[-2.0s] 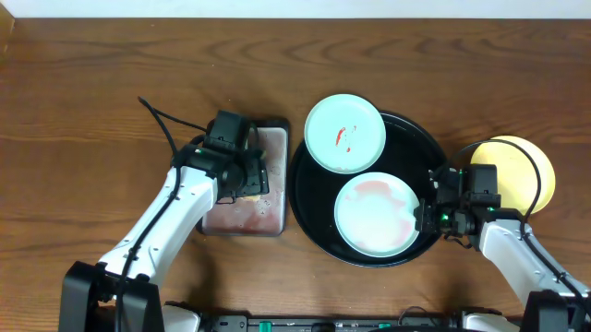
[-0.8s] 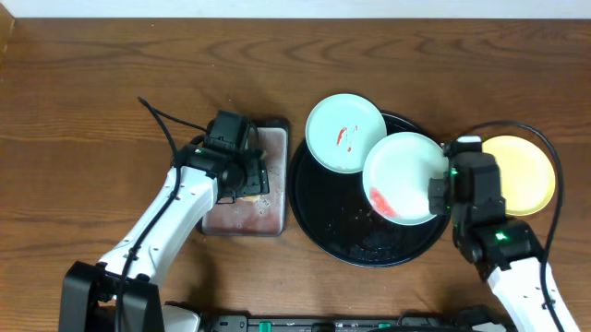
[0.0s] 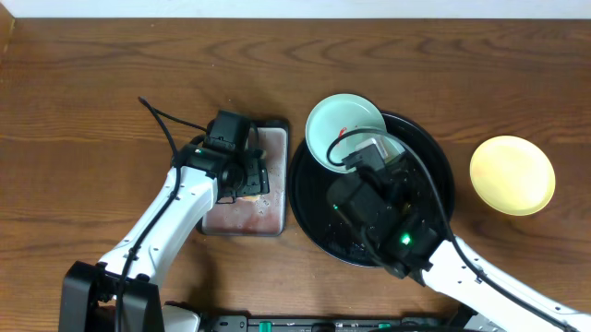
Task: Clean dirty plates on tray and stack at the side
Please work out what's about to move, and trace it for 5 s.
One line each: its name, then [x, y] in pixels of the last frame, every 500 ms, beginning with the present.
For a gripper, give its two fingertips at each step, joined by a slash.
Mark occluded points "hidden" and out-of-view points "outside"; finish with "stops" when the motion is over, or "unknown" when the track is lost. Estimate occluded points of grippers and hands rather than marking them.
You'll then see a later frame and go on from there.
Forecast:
pale green plate with pink smear: [381, 160] [384, 156] [425, 151] [479, 157] [505, 168] [510, 171] [513, 174] stops
pale green plate with red streaks: [345, 133] [345, 133] [345, 133] [345, 133] [345, 133] [345, 133] [345, 133] [345, 133] [346, 138] [362, 168] [360, 178]
robot's left gripper: [232, 185]/[266, 181] [232, 185]/[266, 181] [232, 185]/[266, 181] [232, 185]/[266, 181] [232, 185]/[266, 181] [232, 185]/[266, 181] [232, 185]/[266, 181] [232, 185]/[266, 181] [232, 185]/[266, 181] [233, 183]/[266, 180] [233, 172]/[266, 169]
robot's right gripper: [407, 155]/[407, 155] [411, 151]/[411, 151] [439, 151]/[439, 151] [517, 181]/[517, 181] [531, 199]/[531, 200] [510, 161]/[516, 177] [416, 142]/[436, 146] [385, 125]/[399, 123] [383, 135]/[383, 135] [402, 158]/[402, 158] [397, 179]/[397, 179]

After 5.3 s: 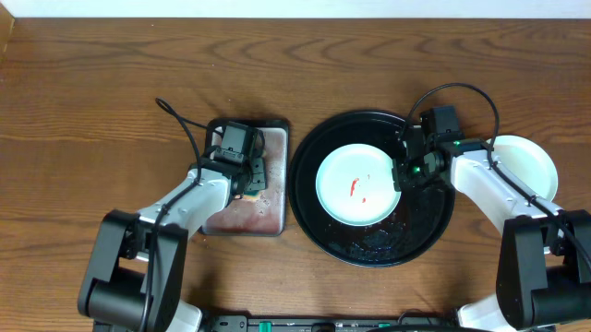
green and yellow sponge: [248, 175] [246, 177] [246, 179] [244, 176] [241, 165] [235, 157] [237, 152] [237, 148] [237, 148] [241, 152] [247, 175]
robot's left gripper: [241, 175]/[263, 173] [234, 174]/[263, 172] [238, 173]/[262, 171] [247, 177]/[249, 177] [247, 159]/[249, 159] [235, 151]/[236, 151] [237, 147]/[237, 148] [236, 144]/[237, 145] [236, 144]/[237, 145] [238, 144]/[239, 145] [252, 172]/[255, 172]

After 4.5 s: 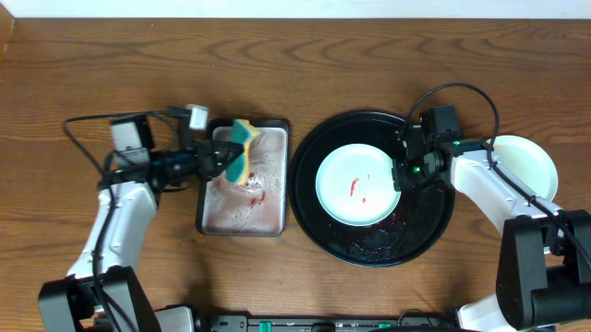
pale green plate with red streaks: [358, 184] [358, 184] [355, 197] stops
green and yellow sponge: [241, 152] [248, 176] [322, 172] [351, 195] [350, 185] [357, 188] [342, 180] [362, 198] [336, 179] [298, 180] [260, 181]
robot's left gripper: [240, 145]/[241, 146] [252, 169]/[255, 169] [327, 169]/[330, 170] [367, 198]/[369, 198] [338, 178]/[341, 178] [364, 197]/[366, 197] [334, 177]/[336, 177] [361, 196]/[364, 196] [331, 176]/[334, 177] [275, 154]/[278, 154] [251, 172]/[255, 171]
robot's right gripper: [397, 179]/[397, 179] [397, 179]/[397, 179] [392, 193]/[392, 193] stops

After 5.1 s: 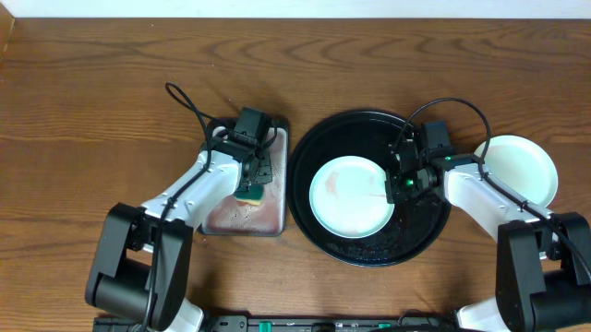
pale green plate with red streaks: [352, 196] [369, 183] [382, 170] [379, 160] [376, 152] [388, 149] [452, 156] [507, 161] [513, 171] stops
robot's left gripper: [244, 173]/[262, 172] [227, 178]/[262, 176] [225, 183]/[261, 181] [225, 182]/[261, 180] [225, 182]/[261, 180] [225, 182]/[261, 180] [225, 182]/[261, 180] [225, 182]/[261, 180] [225, 182]/[261, 180] [225, 182]/[261, 180] [215, 188]/[251, 184]
robot's right gripper: [389, 192]/[389, 192] [406, 174]/[406, 174] [422, 159]/[422, 159] [400, 150]/[400, 150] [402, 144]/[402, 144] [413, 140]/[413, 140] [492, 167]/[492, 167] [536, 192]/[536, 192] [540, 202]/[540, 202] [535, 183]/[543, 210] [419, 155]/[450, 165]

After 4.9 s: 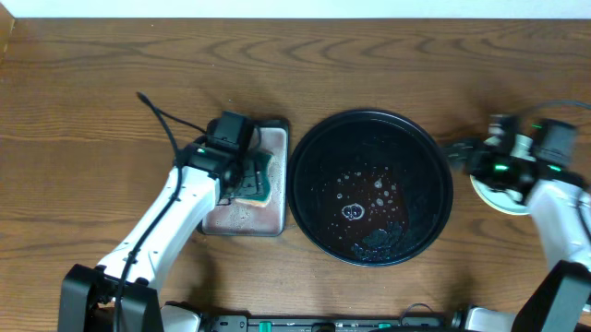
robot's left gripper: [221, 184]/[257, 182] [198, 204]/[235, 195] [188, 213]/[226, 208] [183, 213]/[222, 210] [183, 213]/[222, 210] [183, 213]/[222, 210] [183, 213]/[222, 210] [183, 213]/[222, 210] [179, 207]/[217, 205] [180, 184]/[220, 190] [180, 184]/[220, 190]
robot's right gripper: [449, 147]/[472, 162] [384, 185]/[425, 181] [400, 200]/[447, 189] [406, 215]/[454, 203] [417, 211]/[467, 200] [433, 183]/[488, 175] [422, 193]/[471, 187] stops

